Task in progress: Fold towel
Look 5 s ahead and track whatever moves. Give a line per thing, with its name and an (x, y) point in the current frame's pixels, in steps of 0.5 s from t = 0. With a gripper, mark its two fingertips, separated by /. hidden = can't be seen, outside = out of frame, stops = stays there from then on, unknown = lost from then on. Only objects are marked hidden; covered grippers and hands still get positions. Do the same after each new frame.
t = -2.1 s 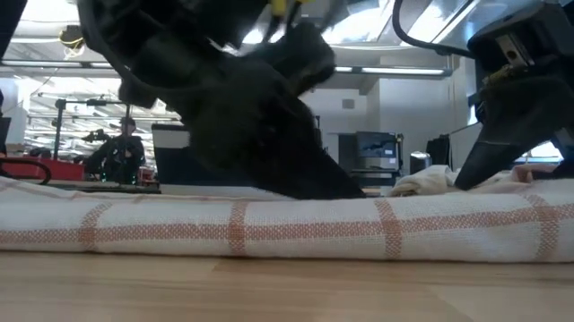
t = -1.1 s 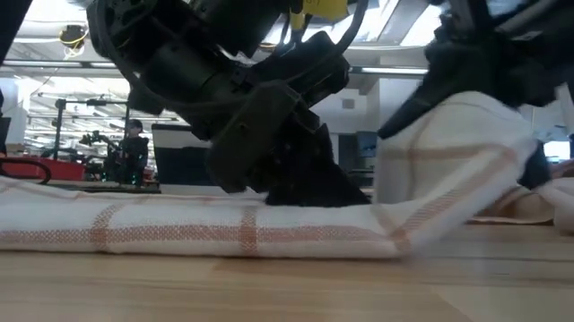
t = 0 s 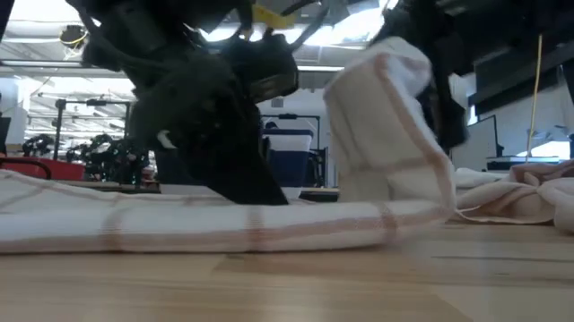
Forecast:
white towel with red checks: (255, 193) (248, 185) (229, 183) (191, 180) (165, 184) (146, 187) (137, 190) (138, 200) (145, 213) (148, 215) (143, 215)
robot's left gripper: (293, 228)/(292, 231) (211, 135)/(201, 126) (100, 235)/(84, 237) (143, 198)/(129, 196) outside (3, 224)/outside outside outside outside (73, 96)/(53, 82) outside
robot's right gripper: (329, 88)/(330, 91) (309, 60)/(310, 62) (273, 72)/(274, 75) (162, 73)/(164, 76) (141, 54)/(143, 57) (93, 102)/(96, 106) (81, 105)/(92, 119) (65, 71)/(97, 115) (57, 66)/(93, 111) (71, 129)/(113, 149) (176, 215)/(199, 205)

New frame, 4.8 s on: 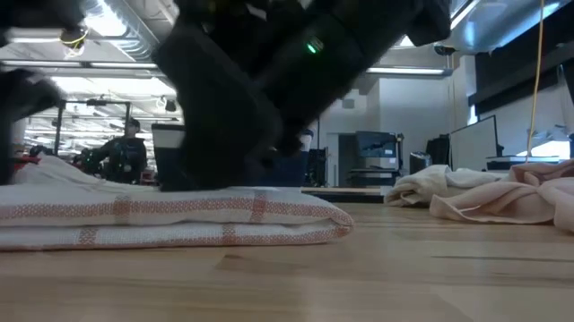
white towel with red checks: (148, 215) (135, 215) (124, 215) (87, 211) (74, 208) (61, 205) (50, 202) stops
pale pink towel: (518, 197) (518, 197) (518, 197) (518, 197) (518, 197) (518, 197) (518, 197) (518, 197) (493, 194) (419, 165) (380, 157)
robot's left gripper: outside (6, 122)/outside (27, 216)/(8, 218) outside (52, 148)/(34, 141) (3, 215)/outside (64, 120)/(58, 114) (142, 101)/(133, 94) (153, 101)/(142, 99) (169, 95)/(162, 90) (198, 81)/(196, 73)
robot's right gripper: (163, 205)/(188, 198) (174, 138)/(195, 142) (228, 212)/(246, 207) (158, 172)/(178, 174) (234, 55)/(245, 70) (436, 115)/(448, 113) (455, 147)/(477, 145) (434, 207)/(458, 202) (410, 215)/(412, 214) outside outside

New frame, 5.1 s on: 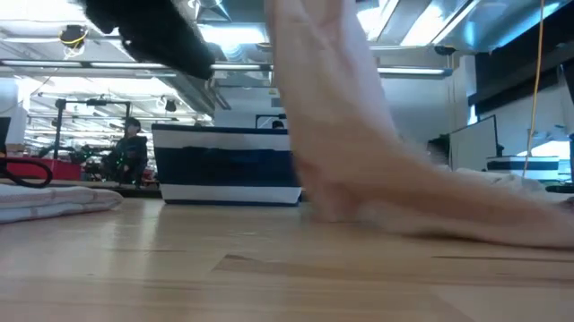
pale pink towel: (375, 157) (325, 157) (338, 186) (337, 194) (326, 167) (312, 134) (309, 120) (309, 112) (309, 104) (317, 106) (341, 116)
robot's left gripper: (213, 75)/(213, 66) (241, 101)/(252, 92) (224, 137)/(230, 139) (222, 175)/(220, 192) (226, 175)/(226, 176) (224, 33)/(224, 33) outside outside outside outside outside
robot's right gripper: outside outside (450, 93)/(450, 93) (456, 167)/(456, 167) (452, 161)/(452, 161) (443, 12)/(443, 12) outside outside outside outside outside

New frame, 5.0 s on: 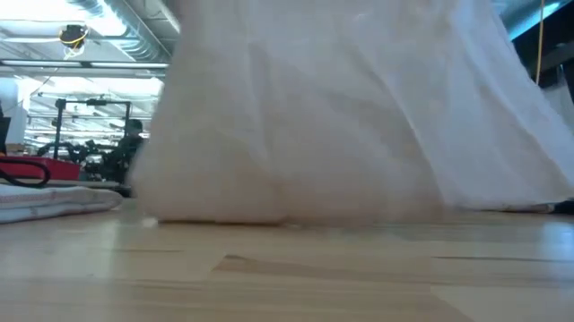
pale pink towel: (341, 116) (323, 108) (305, 100) (314, 107) (287, 143) (287, 190) (280, 203) (291, 216) stops
robot's left gripper: outside outside outside outside outside (124, 139)/(124, 139) (147, 160)/(147, 160) (121, 199)/(111, 205) (91, 199)/(83, 204) (97, 210)/(97, 210) (102, 214)/(102, 214)
robot's right gripper: outside outside outside outside outside (541, 116)/(541, 116) (555, 184)/(555, 184) (539, 179)/(539, 179) (533, 174)/(533, 174) (540, 191)/(547, 196) outside/(557, 163)

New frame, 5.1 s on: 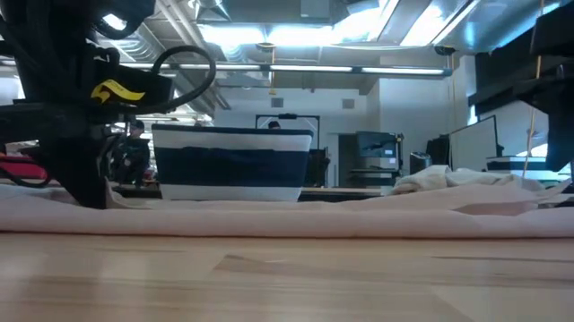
pale pink towel: (291, 218) (291, 218) (291, 213) (289, 164) (287, 128) (287, 169) (295, 196) (300, 204) (300, 214) (300, 219) (300, 220)
robot's left gripper: (102, 214)/(102, 214) (104, 213)/(104, 213) (105, 180)/(105, 180) (76, 121)/(76, 121) outside outside (141, 131)/(141, 131) (154, 170)/(154, 170) (162, 184)/(162, 184) (156, 163)/(156, 174) (145, 219)/(139, 226)
robot's right gripper: outside/(555, 170) (564, 214)/(526, 196) (551, 178)/(549, 177) outside outside outside (528, 136)/(528, 136) (518, 179)/(518, 179) (508, 195)/(509, 193) (516, 195)/(520, 186) (553, 194)/(534, 188)

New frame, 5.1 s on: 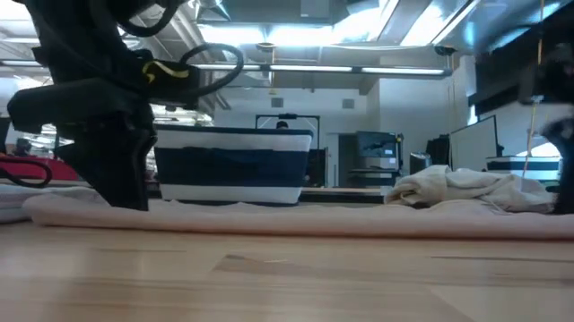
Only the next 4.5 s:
pale pink towel: (300, 220) (290, 221) (289, 223) (287, 233) (287, 250) stops
robot's left gripper: (132, 226)/(125, 234) (121, 223)/(112, 230) (165, 210)/(161, 217) (124, 228)/(113, 234) (133, 116)/(125, 108) (99, 185)/(97, 181) (96, 210)/(91, 207) (99, 212)/(95, 211) (89, 202)/(89, 202) (82, 201)/(82, 200)
robot's right gripper: outside/(563, 211) outside (486, 197)/(493, 195) (532, 217)/(531, 215) (550, 177)/(536, 179) (519, 168)/(510, 171) (519, 175)/(510, 179) (518, 173)/(508, 178) (534, 180)/(515, 181) (520, 218)/(505, 217)

